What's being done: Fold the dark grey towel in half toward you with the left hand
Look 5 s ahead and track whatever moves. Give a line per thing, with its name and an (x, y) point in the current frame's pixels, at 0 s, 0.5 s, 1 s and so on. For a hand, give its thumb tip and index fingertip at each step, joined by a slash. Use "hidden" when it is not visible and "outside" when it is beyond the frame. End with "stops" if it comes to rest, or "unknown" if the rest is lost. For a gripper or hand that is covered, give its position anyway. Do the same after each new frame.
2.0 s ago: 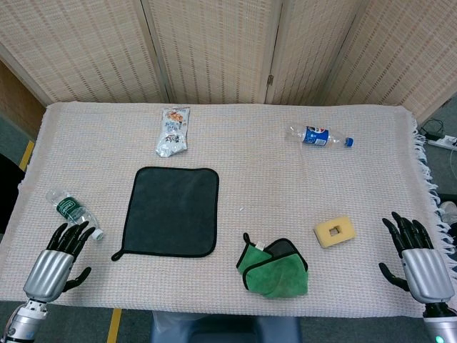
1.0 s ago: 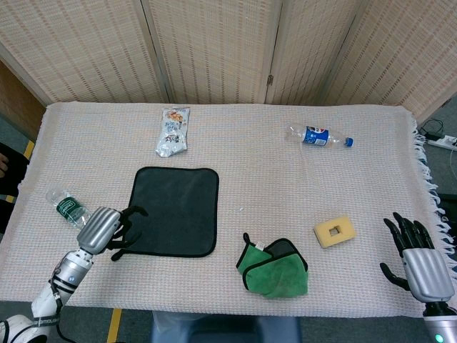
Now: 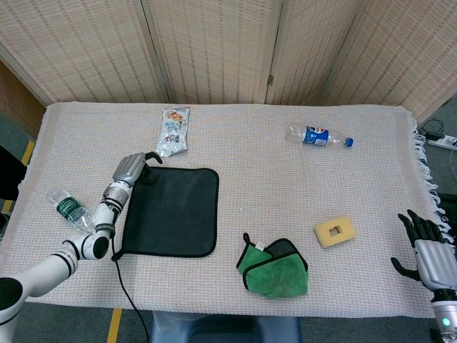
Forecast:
left robot hand: (159, 175)/(161, 162) (169, 178)/(172, 165) (172, 179)/(175, 162) (170, 179)/(172, 165) (169, 179)/(170, 168) (167, 179)/(168, 170) (165, 180)/(166, 171) (165, 180)/(162, 175) (161, 176)/(159, 174) (161, 177)/(159, 174) (159, 197)/(158, 192)
right robot hand: (392, 259)/(398, 214) (400, 260)/(408, 217) (404, 261)/(414, 217) (405, 261)/(415, 217) (405, 261)/(415, 217) (404, 261)/(413, 217) (401, 262)/(409, 218) (398, 263)/(405, 219) (396, 263)/(403, 219) (392, 265)/(398, 220) (388, 269)/(392, 224)

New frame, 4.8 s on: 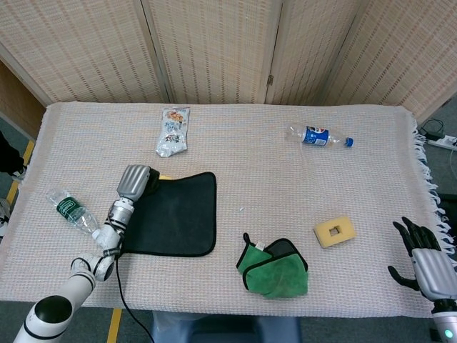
dark grey towel with yellow underside: (171, 216) (171, 224) (170, 231) stops
left robot hand: (158, 185)/(156, 181) (161, 214)/(161, 209) (156, 241)/(156, 235) (154, 249)/(154, 244) (152, 253)/(157, 236) (150, 257)/(159, 230) (148, 262)/(159, 230) (156, 260)/(169, 237) (171, 267)/(185, 243) (177, 271)/(192, 249) (180, 272)/(195, 250)
right robot hand: (389, 267)/(394, 222) (386, 272)/(388, 227) (381, 277)/(382, 232) (379, 278)/(380, 232) (379, 278)/(379, 232) (379, 278)/(380, 232) (380, 278)/(381, 232) (377, 279)/(377, 233) (380, 278)/(380, 232) (381, 278)/(382, 232) (383, 278)/(384, 232)

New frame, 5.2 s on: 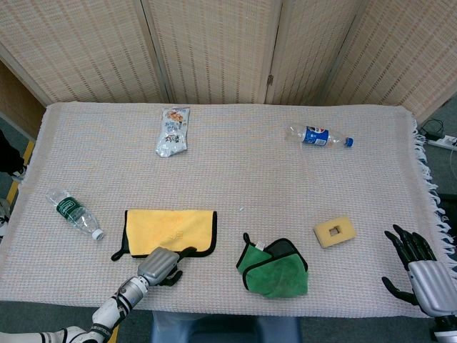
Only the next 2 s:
left robot hand: (181, 272)/(196, 249) (187, 280)/(204, 257) (178, 263)/(193, 236) (111, 246)/(115, 225) (89, 258)/(90, 225)
right robot hand: (383, 278)/(386, 232) (388, 279)/(392, 233) (389, 279)/(394, 232) (379, 271)/(382, 225) (376, 267)/(378, 222)

